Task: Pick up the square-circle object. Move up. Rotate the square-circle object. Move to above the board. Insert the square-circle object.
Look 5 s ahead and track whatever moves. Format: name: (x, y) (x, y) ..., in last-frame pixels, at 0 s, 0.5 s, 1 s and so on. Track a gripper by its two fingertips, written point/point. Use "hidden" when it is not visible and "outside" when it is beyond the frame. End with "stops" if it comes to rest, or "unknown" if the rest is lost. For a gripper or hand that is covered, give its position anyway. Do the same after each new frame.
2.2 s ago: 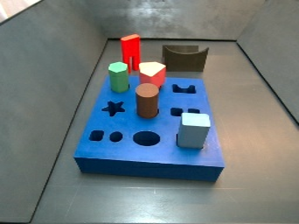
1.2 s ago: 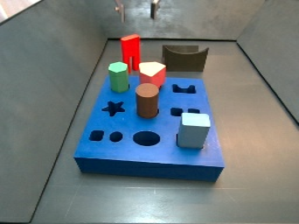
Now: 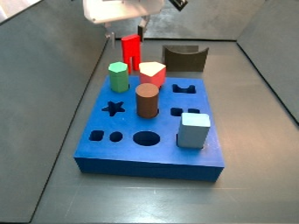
red square-circle peg: (131, 52) (130, 53) (130, 53) (130, 54) (130, 55) (129, 50) (129, 38) (131, 20) (132, 0) stops
gripper: (140, 42)/(116, 48) (140, 46)/(117, 53) (134, 46)/(124, 49) (135, 48)/(124, 52) (135, 48)/(124, 51) (134, 47)/(124, 50) (132, 30)/(121, 33) (136, 11)/(125, 14) outside outside outside

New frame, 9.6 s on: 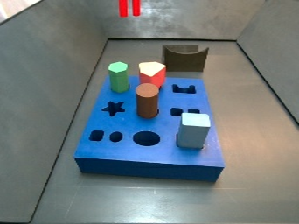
red square-circle peg: (129, 0) (129, 0) (130, 15) (130, 33) (132, 46) (132, 49) stops
gripper: outside outside (124, 8)/(138, 9) (125, 30)/(139, 30) (126, 46)/(139, 46) (121, 46)/(145, 46) (118, 32)/(148, 32) (116, 26)/(146, 24) (118, 28)/(144, 23) (121, 30)/(141, 22) (125, 31)/(137, 21)

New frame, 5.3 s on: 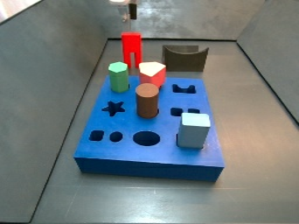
red square-circle peg: (132, 49) (132, 49) (132, 49) (132, 49) (132, 49) (132, 49) (132, 47) (135, 37) (138, 27) (141, 14) (144, 1)
gripper: (129, 31)/(134, 21) (134, 31)/(129, 21) (140, 30)/(124, 21) (143, 29)/(120, 22) (146, 27)/(117, 24) (147, 26)/(116, 25) (146, 38)/(116, 37) (140, 51)/(123, 51) (145, 38)/(131, 39) (150, 16)/(135, 17) outside

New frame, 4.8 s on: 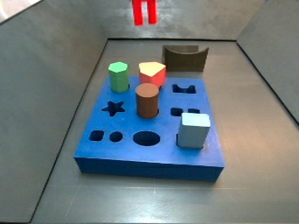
red square-circle peg: (143, 1) (144, 0) hidden hidden (133, 0) (111, 24) (77, 62) (76, 79) (84, 86) (90, 90) (94, 87)
gripper: outside/(137, 1) outside outside outside outside (132, 26)/(99, 23) (96, 76)/(63, 73) (99, 93)/(68, 90) (102, 102)/(74, 99) (114, 97)/(87, 94) (115, 97)/(88, 95)

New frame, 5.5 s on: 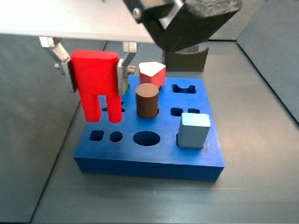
red square-circle peg: (98, 84) (97, 88) (96, 94) (100, 99) (104, 104) (108, 106) (105, 108) (105, 107) (107, 107) (105, 110) (105, 112)
blue board with shaped holes: (150, 127) (150, 127) (150, 127) (150, 127) (150, 127) (150, 127) (150, 127) (151, 124) (151, 120) stops
brown cylinder: (147, 101) (147, 101) (147, 101) (147, 101) (147, 101) (147, 101) (147, 101) (148, 98) (147, 95) (145, 95) (144, 95)
light blue rectangular block: (193, 130) (193, 130) (193, 130) (193, 130) (193, 130) (193, 130) (193, 130) (194, 127) (193, 121) stops
gripper: (115, 91)/(87, 90) (114, 95)/(86, 93) (114, 101)/(87, 99) (119, 110)/(93, 108) (120, 110)/(95, 108) (125, 113)/(100, 111) (121, 112)/(97, 110) (119, 116)/(95, 115) (121, 110)/(97, 110) (118, 117)/(94, 117) (126, 112)/(103, 113)

